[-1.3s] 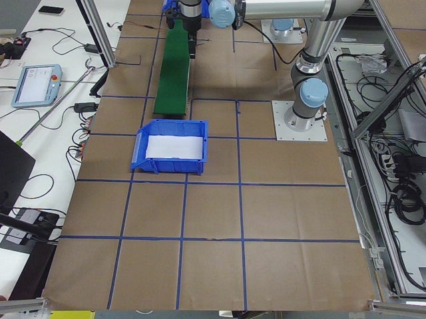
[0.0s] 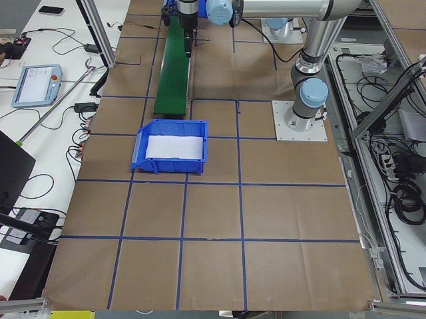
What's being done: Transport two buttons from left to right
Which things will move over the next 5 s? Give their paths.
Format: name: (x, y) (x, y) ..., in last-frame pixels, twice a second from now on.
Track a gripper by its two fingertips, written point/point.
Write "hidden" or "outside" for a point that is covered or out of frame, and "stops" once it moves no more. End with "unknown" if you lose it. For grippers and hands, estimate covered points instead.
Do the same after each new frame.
robot's right gripper: outside outside (186, 3)/outside outside outside outside outside outside stops

